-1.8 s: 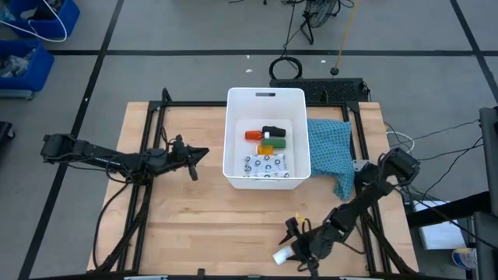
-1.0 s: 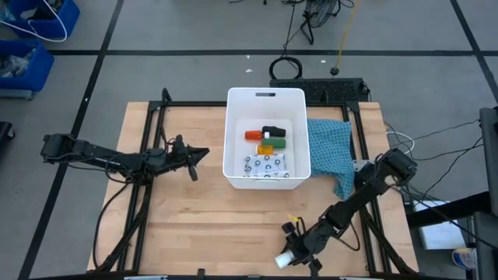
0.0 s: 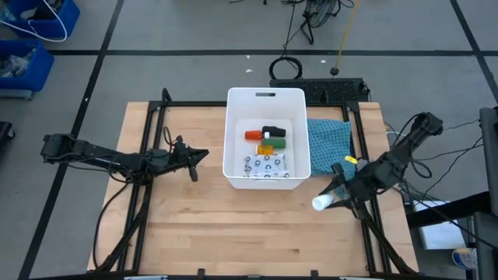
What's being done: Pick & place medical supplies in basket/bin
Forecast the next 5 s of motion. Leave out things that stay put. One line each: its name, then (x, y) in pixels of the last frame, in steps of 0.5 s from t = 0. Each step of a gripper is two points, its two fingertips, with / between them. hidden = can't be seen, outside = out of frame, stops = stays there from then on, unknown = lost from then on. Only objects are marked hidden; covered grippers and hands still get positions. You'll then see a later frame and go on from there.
white bottle: (323, 201) (326, 194) (323, 180) (320, 164) (311, 127) (295, 126) (277, 133) (263, 139) (265, 139) (252, 134) (254, 140)
robot's right gripper: (326, 206)/(321, 196) (328, 199)/(324, 189) (324, 187)/(323, 176) (321, 170)/(323, 160) (312, 134)/(317, 124) (280, 114)/(282, 104) (263, 132)/(260, 124) (264, 145)/(261, 138) (267, 144)/(264, 137) (254, 136)/(251, 128) (254, 148)/(251, 141)

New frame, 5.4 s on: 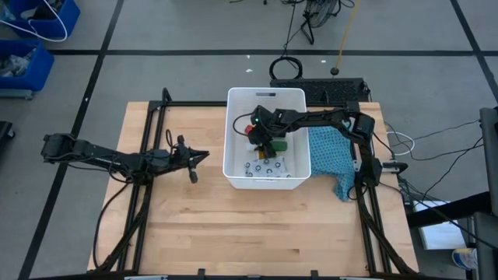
robot's left gripper: (209, 152)/(210, 154) (209, 153)/(210, 154) (209, 153)/(209, 154) (209, 151)/(209, 152) (210, 153)/(210, 153) (209, 156)/(209, 156) (209, 157)/(209, 158) (209, 159)/(209, 159) (204, 157)/(204, 157) (198, 156)/(198, 156) (194, 155)/(194, 155)
robot's right gripper: (254, 149)/(251, 140) (255, 140)/(252, 127) (281, 128)/(281, 127) (304, 154)/(304, 154) (309, 158)/(309, 158) (312, 162)/(312, 162) (315, 167)/(315, 167) stops

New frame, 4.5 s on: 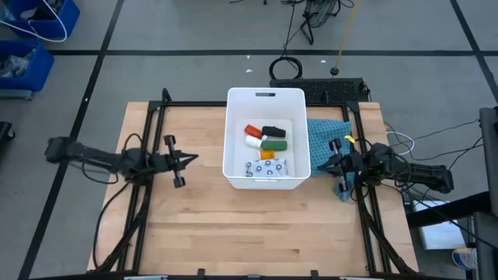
robot's left gripper: (198, 156)/(198, 156) (194, 155)/(194, 155) (185, 155)/(185, 155) (195, 162)/(195, 162) (196, 158)/(196, 159) stops

